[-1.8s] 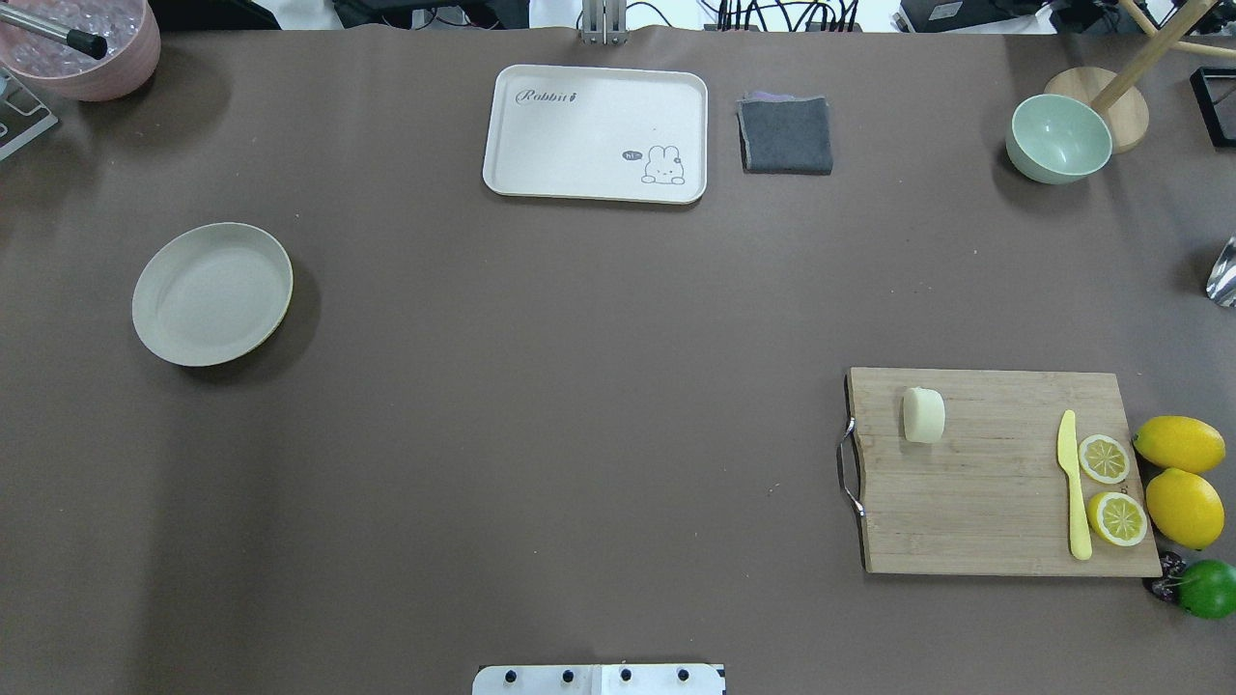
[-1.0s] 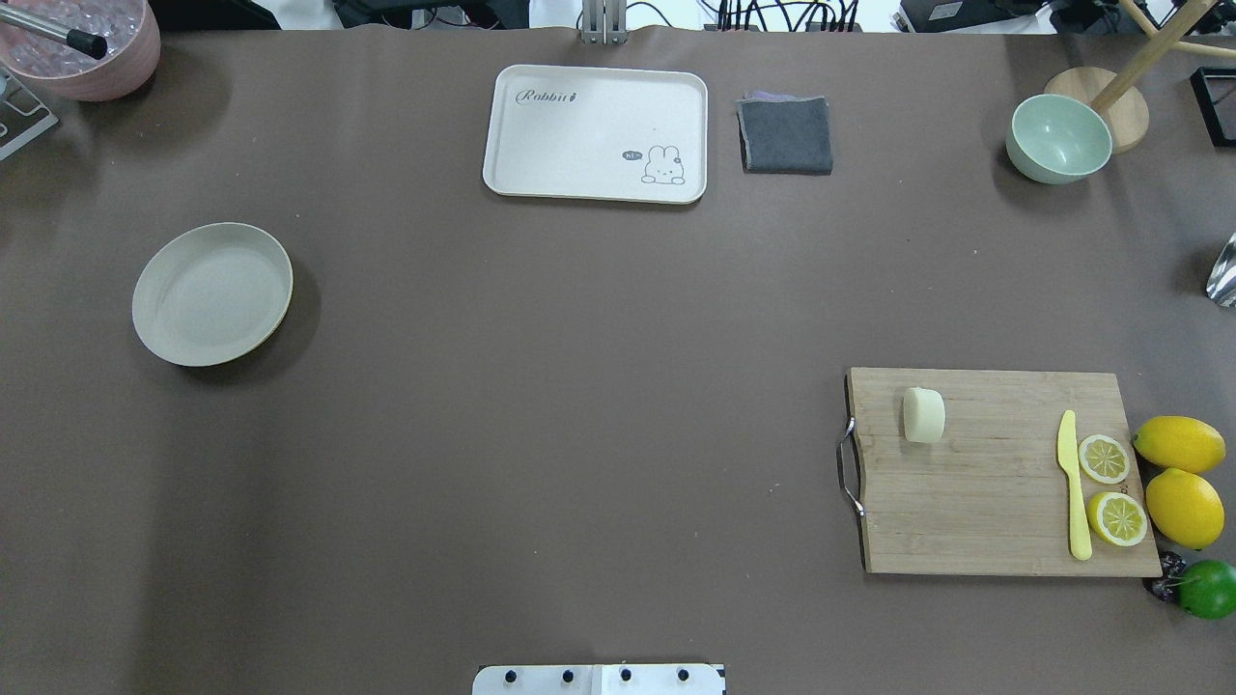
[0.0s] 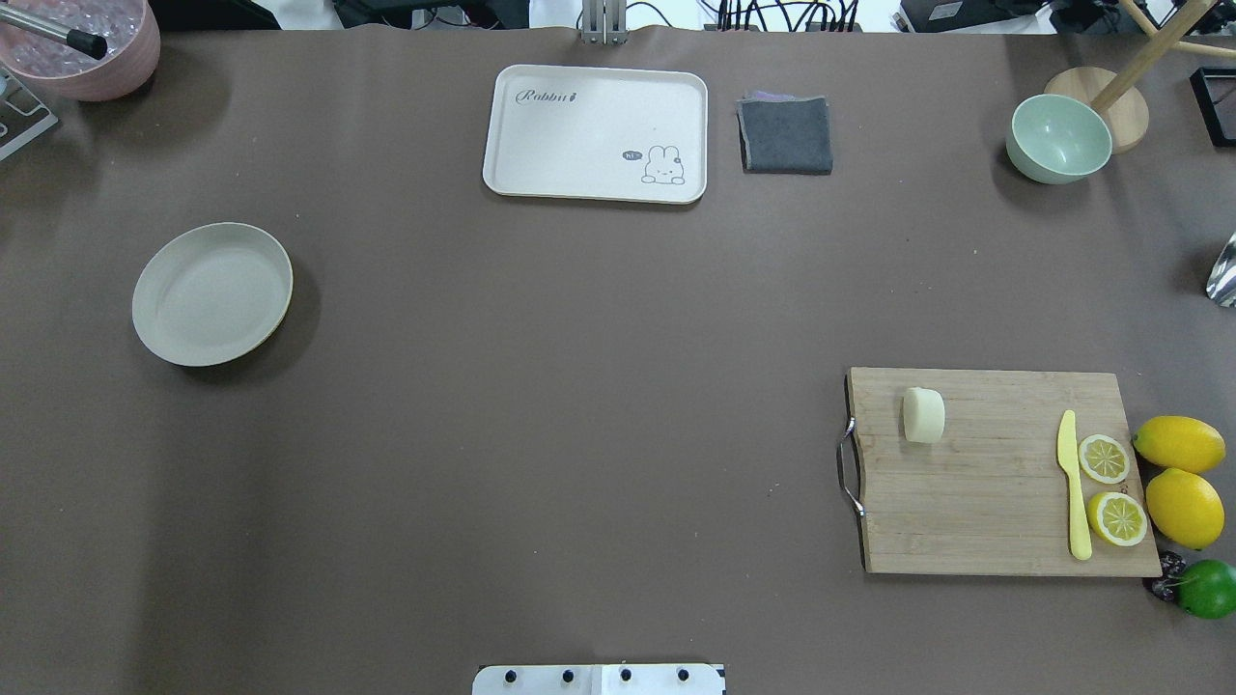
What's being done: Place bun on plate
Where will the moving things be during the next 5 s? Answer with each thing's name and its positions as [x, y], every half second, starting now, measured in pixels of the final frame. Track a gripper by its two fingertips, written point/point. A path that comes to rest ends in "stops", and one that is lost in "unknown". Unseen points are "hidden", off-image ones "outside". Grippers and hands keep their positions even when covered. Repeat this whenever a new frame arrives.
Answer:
round cream plate: [212, 293] [212, 293] [212, 293] [212, 293] [212, 293] [212, 293] [212, 293] [212, 293] [211, 308] [242, 293] [346, 254]
robot's left gripper: outside outside outside outside outside outside [31, 271]/[90, 285] [91, 280]/[142, 294] [128, 299]/[152, 304] [161, 289]/[164, 290] [263, 254]/[266, 253]

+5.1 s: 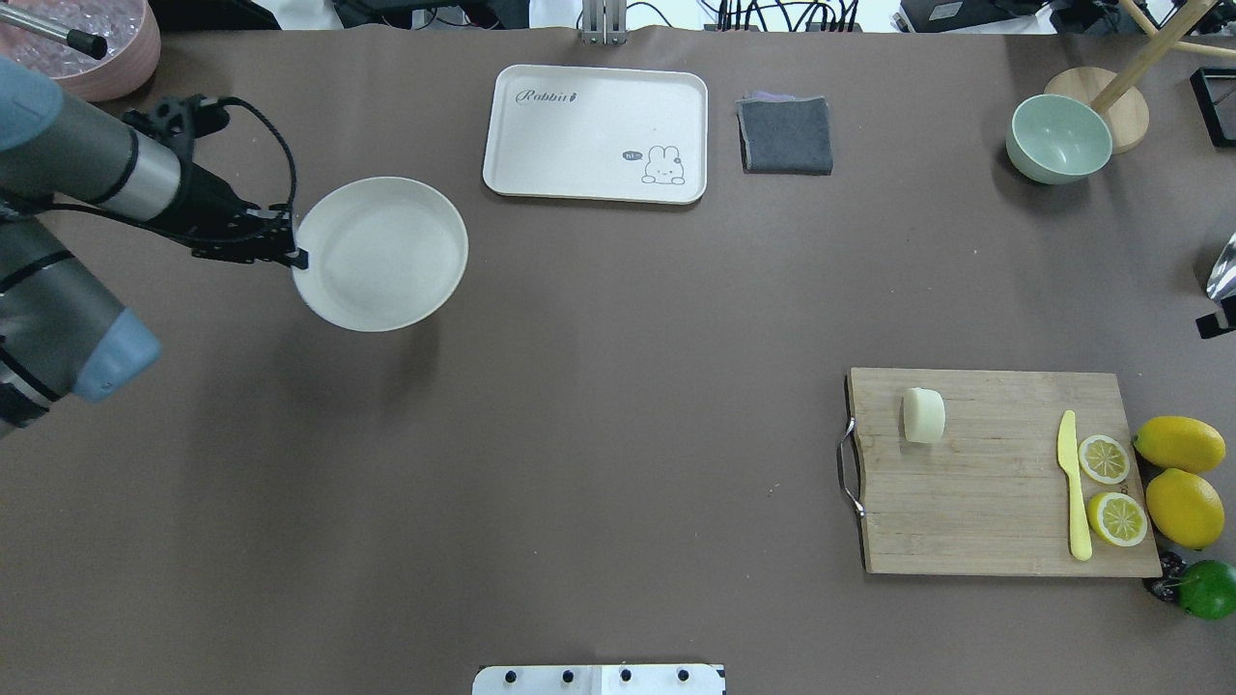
round cream plate: [380, 253] [549, 312] [603, 350] [612, 352] stops
small white bun: [923, 415] [923, 415] [923, 415] [923, 415] [923, 415] [923, 415] [850, 395] [753, 368] [657, 342] [631, 359] [622, 366]
robot's left gripper: [302, 260]/[305, 260] [475, 327]/[479, 326] [525, 358]/[529, 357] [534, 362]/[538, 361] [532, 363]/[538, 362] [521, 364]/[552, 357] [505, 363]/[563, 349] [402, 382]/[462, 369] [269, 400]/[338, 392] [236, 397]/[303, 395] [234, 395]/[302, 393]
robot's right gripper: [1207, 330]/outside [1068, 367]/[1138, 363] [936, 397]/[1007, 394] [903, 406]/[973, 406] [892, 403]/[959, 404] [900, 409]/[939, 409] [896, 400]/[909, 400] [788, 345]/[804, 345] [647, 335]/[666, 335] [615, 352]/[636, 352] [610, 359]/[636, 359]

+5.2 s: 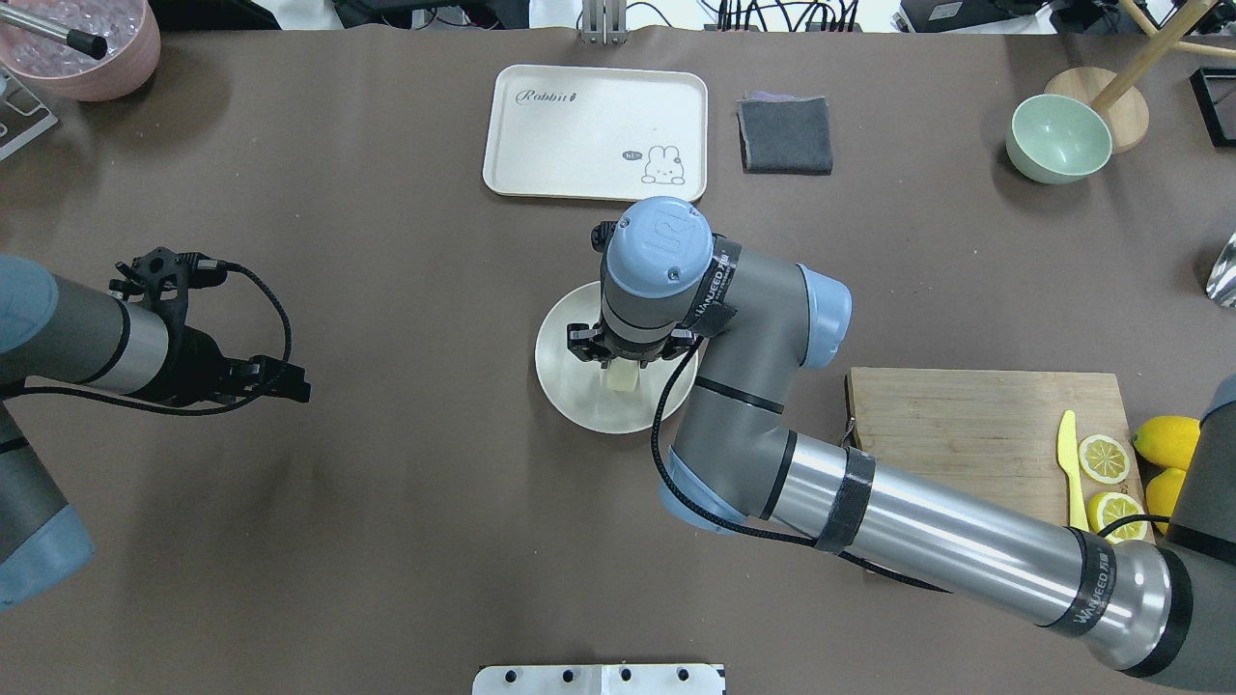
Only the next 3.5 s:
robot's left gripper: [237, 394]/[305, 392] [243, 393]/[310, 391] [228, 383]/[296, 381] [72, 348]/[140, 356] outside outside outside outside
robot's right gripper: [608, 360]/[639, 360] [595, 357]/[649, 356] [663, 292]/[737, 296] [937, 236]/[1010, 235] [1219, 260]/outside outside outside outside

